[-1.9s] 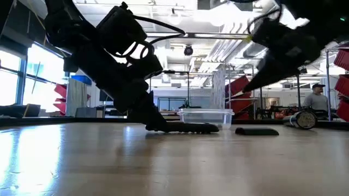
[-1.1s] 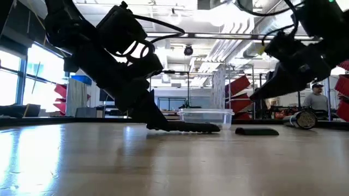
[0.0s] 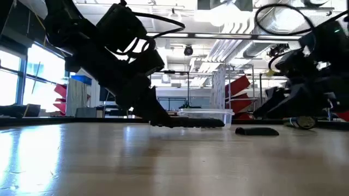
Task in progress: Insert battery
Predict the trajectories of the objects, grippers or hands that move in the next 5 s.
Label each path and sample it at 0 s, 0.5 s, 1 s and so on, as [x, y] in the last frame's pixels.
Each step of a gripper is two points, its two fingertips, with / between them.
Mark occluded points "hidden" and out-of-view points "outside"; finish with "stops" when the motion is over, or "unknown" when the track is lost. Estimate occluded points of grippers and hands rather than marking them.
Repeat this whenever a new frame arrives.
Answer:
black remote control: [187, 122] [183, 128] stops
black battery cover: [257, 131] [257, 131] [257, 131] [256, 131] [256, 131] [238, 120] [214, 121] [202, 125] stops
left gripper: [173, 127]/[171, 122] [166, 133]/[165, 128] stops
right gripper: [266, 117]/[254, 114] [262, 133]/[247, 127] [257, 134]/[245, 128] [252, 134]/[243, 128] [246, 134]/[241, 128] [229, 123]/[226, 117] [203, 125]/[201, 119] [189, 129]/[188, 123] [188, 129]/[187, 123] [195, 122]/[193, 116] [210, 91]/[208, 89]

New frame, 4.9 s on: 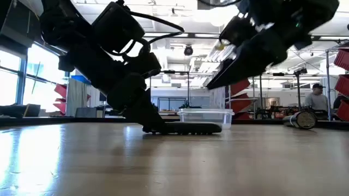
black remote control: [182, 128] [182, 128] [182, 128] [193, 109] [197, 95] [197, 94] [197, 106] [186, 115] [174, 123] [173, 127] [175, 129]
black battery cover: [200, 125] [200, 125] [200, 125] [211, 105] hidden hidden hidden hidden hidden hidden hidden
left gripper: [167, 133]/[165, 128] [167, 133]/[165, 128] [167, 133]/[165, 128] [176, 115]/[177, 106] [180, 104]/[183, 91] [178, 100]/[180, 87] [171, 87]/[169, 83] [139, 104]/[141, 96] [107, 121]/[113, 109] [57, 102]/[65, 94] [14, 82]/[22, 79]
right gripper: [208, 89]/[206, 86] [217, 102]/[215, 98] [218, 112]/[210, 106] [220, 113]/[207, 93] [213, 106]/[206, 86] [210, 100]/[213, 83] [216, 107]/[217, 95] [201, 112]/[212, 108] [185, 117]/[207, 121] [194, 109]/[205, 110] [207, 98]/[204, 95]

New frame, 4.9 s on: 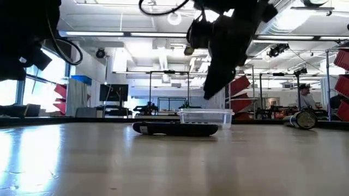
black computer mouse: hidden hidden [14, 121] [22, 121] [22, 121] [21, 122] [27, 117] [65, 89] [116, 53] [183, 21] [221, 18]
left gripper: [14, 79]/[23, 76] [15, 96]/[20, 92] [16, 108]/[18, 103] [9, 92]/[19, 91] [3, 92]/[25, 92] [4, 110]/[33, 109] [10, 119]/[39, 116] [55, 92]/[78, 86] [110, 56]/[124, 50] [177, 23]/[183, 20] [214, 21]/[218, 18]
right gripper: [207, 99]/[204, 96] [207, 94]/[204, 91] [207, 90]/[204, 86] [197, 82]/[194, 79] [188, 77]/[185, 73] [188, 78]/[185, 75] [194, 77]/[192, 73] [225, 71]/[223, 68] [243, 67]/[242, 64] outside outside

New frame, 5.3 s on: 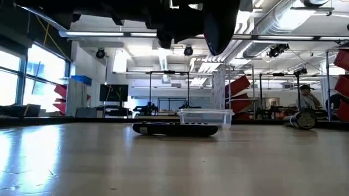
black computer mouse: [221, 21] [220, 28] [220, 29] [220, 29] [208, 29] [188, 29] [172, 28] [171, 29] [170, 36] [161, 28] [149, 15]
left gripper: [214, 24]/[218, 21] [213, 32]/[217, 28] [213, 34]/[217, 30] [213, 34]/[217, 30] [201, 34]/[205, 29] [182, 34]/[186, 27] [166, 34]/[170, 26] [166, 34]/[170, 27] [164, 41]/[168, 33] [157, 32]/[161, 25] [148, 19]/[152, 12]

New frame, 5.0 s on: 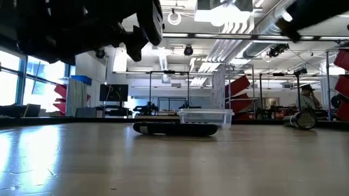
black computer mouse: [149, 15] [145, 27] [135, 76] [107, 95] [92, 102] [105, 103] [98, 117] [103, 115] [108, 114] [108, 115] [108, 116]
black and copper battery: [288, 30] [220, 24] [186, 57] [149, 72] [118, 73] [116, 73] [117, 80] [120, 85] [123, 89] [117, 93] [109, 97]
left gripper: [148, 19]/[152, 12] [142, 32]/[147, 27] [127, 77]/[140, 74] [97, 94]/[119, 94] [86, 98]/[110, 99] [94, 99]/[117, 97] [82, 124]/[108, 103] [92, 126]/[106, 103] [102, 128]/[104, 103] [102, 130]/[103, 106] [100, 132]/[103, 109]
right gripper: [286, 31]/[287, 27] [218, 25]/[219, 21] [184, 59]/[185, 55] [146, 73]/[148, 70] [112, 76]/[116, 72] [106, 77]/[113, 72] [109, 82]/[115, 78] [113, 83]/[119, 80] [116, 84]/[122, 82] [111, 87]/[117, 86] [103, 91]/[110, 90]

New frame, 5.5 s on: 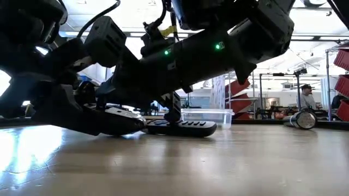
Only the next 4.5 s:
black remote control: [178, 128] [179, 128] [180, 128] [182, 128] [184, 129] stops
black computer mouse: [107, 118] [107, 119] [108, 120] [108, 121] [109, 122] [109, 122] [109, 122] [110, 122] [115, 120] [118, 119]
black and copper battery: [101, 101] [101, 103] [100, 106] [99, 108] [101, 110] [102, 112] hidden hidden hidden hidden
left gripper: [98, 134]/[103, 112] [98, 135]/[102, 113] [97, 136]/[101, 113] [97, 136]/[101, 114] [96, 137]/[101, 115] [96, 137]/[101, 115] [96, 137]/[101, 115] [97, 137]/[102, 115] [104, 136]/[107, 115] [107, 135]/[110, 115]
right gripper: [96, 95]/[104, 95] [95, 97]/[103, 97] [94, 98]/[103, 98] [93, 100]/[102, 100] [94, 101]/[102, 101] [92, 99]/[110, 104] [95, 99]/[108, 102] [100, 100]/[105, 100] [110, 101]/[107, 99] [116, 101]/[108, 99]

